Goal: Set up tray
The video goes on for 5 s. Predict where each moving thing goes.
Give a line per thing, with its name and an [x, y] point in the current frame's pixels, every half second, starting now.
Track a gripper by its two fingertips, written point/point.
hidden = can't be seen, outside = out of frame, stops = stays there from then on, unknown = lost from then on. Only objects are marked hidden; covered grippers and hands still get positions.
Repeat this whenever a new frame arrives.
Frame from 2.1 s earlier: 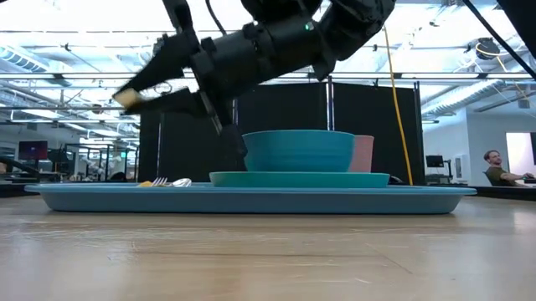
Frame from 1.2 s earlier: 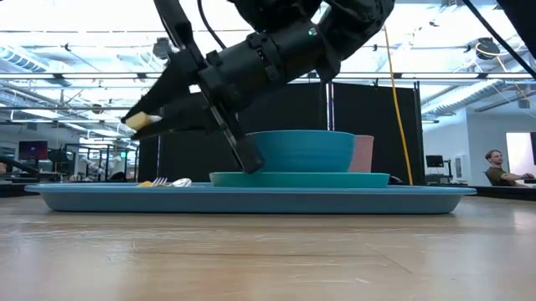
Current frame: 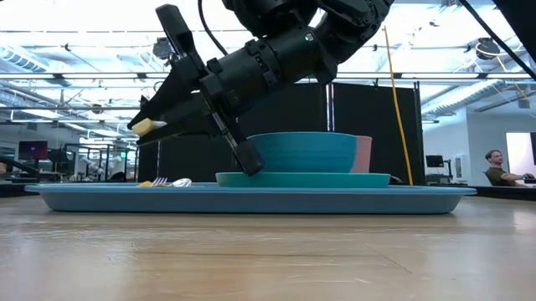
knife with cream handle: [151, 126] [147, 125] [152, 130] [156, 136] [150, 118] [129, 66] [107, 20] [75, 2] hidden hidden hidden
pink ribbed cup: [351, 160] [351, 160] [352, 159] [353, 158] [358, 158] [367, 160] [374, 162] stops
robot's right gripper: [135, 136]/[139, 144] [131, 134]/[136, 142] [141, 147]/[146, 154] [144, 148]/[149, 156] [142, 146]/[146, 152] [107, 94]/[111, 103] [65, 14]/[70, 27] outside/[49, 8] outside outside outside

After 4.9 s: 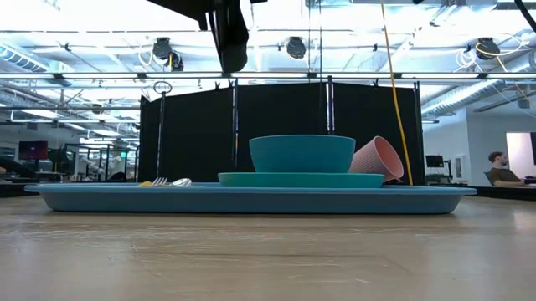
knife with cream handle: hidden hidden [122, 2] [139, 49] [156, 97] [173, 145] [173, 146] [169, 153] [164, 159] [162, 155] [154, 156]
orange cloth napkin: [144, 185] [144, 185] [144, 185] [144, 185] [144, 185] [144, 185] [142, 185] [123, 185] [98, 184] stops
robot's left gripper: outside outside outside [183, 4]/[183, 4] [209, 64]/[209, 64] [206, 97]/[206, 97] [200, 110]/[200, 110] [200, 129]/[200, 128] [199, 134]/[199, 134] [199, 137]/[200, 136] [204, 126]/[204, 125]
robot's right gripper: outside outside/[60, 5] [35, 7]/[86, 60] [39, 13]/[83, 52] [42, 33]/[78, 63] [158, 76]/[161, 99] [179, 76]/[180, 97] [179, 84]/[181, 104] [183, 97]/[184, 114] stops

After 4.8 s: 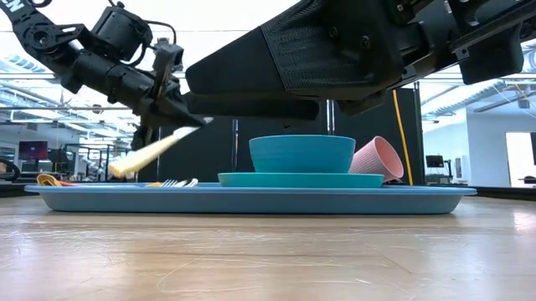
knife with cream handle: [160, 148] [144, 168] [156, 177] [158, 182] [150, 184] [146, 186] stops
robot's left gripper: [205, 126]/[205, 125] [200, 148]/[200, 148] [206, 171]/[207, 171] [204, 179]/[204, 178] [203, 180]/[208, 173] [218, 156]/[223, 146] [223, 70]/[222, 61] outside outside outside outside
robot's right gripper: [183, 97]/[184, 114] [183, 96]/[184, 114] [183, 97]/[184, 114] [184, 100]/[185, 116] [184, 100]/[185, 116] [185, 102]/[186, 119] outside/[193, 22] [263, 35]/[263, 35] [319, 90]/[321, 91] [362, 129]/[369, 133] [372, 168]/[372, 168]

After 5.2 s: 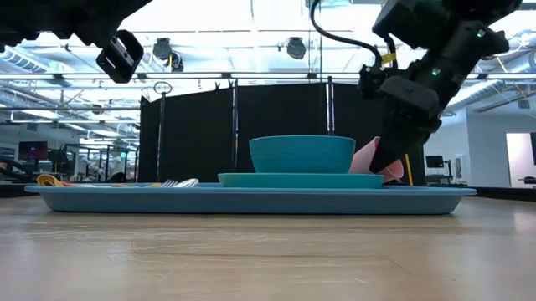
blue bowl: [302, 157] [307, 156] [312, 154] stops
teal plate: [301, 181] [312, 181] [324, 181] [331, 181] stops
pink ribbed cup: [374, 162] hidden hidden [368, 164] [368, 164] [368, 164] [363, 164] [355, 164] stops
robot's left gripper: outside outside outside outside [155, 5]/outside [155, 5]/outside [150, 4]/outside [150, 7]/[146, 0] [148, 9]/[144, 2] [148, 13]/[144, 7] [147, 15]/[143, 9]
robot's right gripper: [370, 173]/[370, 173] [362, 194]/[362, 194] [363, 187]/[363, 187] [358, 162]/[358, 162] [359, 107]/[359, 107] [351, 120]/[364, 130] [358, 128]/[376, 137] [349, 133]/[366, 143] [348, 144]/[364, 153] [353, 137]/[369, 145] [347, 148]/[360, 158]

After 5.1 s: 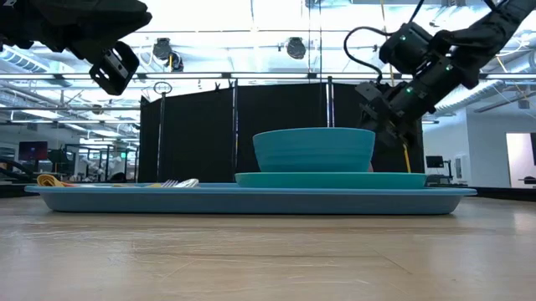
pink ribbed cup: [352, 165] hidden hidden [357, 148] hidden [353, 153] [356, 153] [360, 153] hidden hidden hidden
robot's left gripper: [147, 15]/[143, 9] [148, 16]/[144, 10] [148, 18]/[144, 12] [150, 21]/[146, 15] [150, 24]/[146, 19] [149, 30]/[145, 24] [149, 30]/[145, 25] [152, 32]/[148, 27] [151, 35]/[147, 30] stops
robot's right gripper: [347, 147]/[358, 156] [346, 144]/[346, 145] [349, 146]/[349, 146] [356, 134]/[356, 134] [342, 139]/[342, 139] [362, 146]/[362, 146] [361, 134]/[361, 134] [378, 142]/[378, 142] [372, 139]/[370, 139] [372, 133]/[368, 132] [366, 93]/[365, 93]

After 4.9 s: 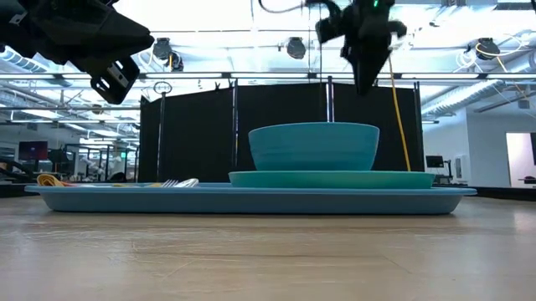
blue bowl: [314, 150] [314, 150] [314, 150] [317, 149] [329, 149] [343, 151] [346, 151] [346, 151] [345, 151] [328, 151] [312, 151]
teal plate: [332, 180] [332, 180] [332, 180] [332, 180] [332, 180] [332, 180] [332, 180] [331, 180] [330, 180] [312, 180] [296, 180]
robot's right gripper: [364, 99]/[363, 99] [320, 91]/[320, 91] [332, 141]/[332, 141] [349, 154]/[349, 154] [356, 161]/[356, 161] [349, 161]/[349, 161] [336, 129]/[336, 129] [386, 120]/[386, 120] [431, 170]/[431, 170] [417, 182]/[417, 182] [407, 173]/[407, 173]

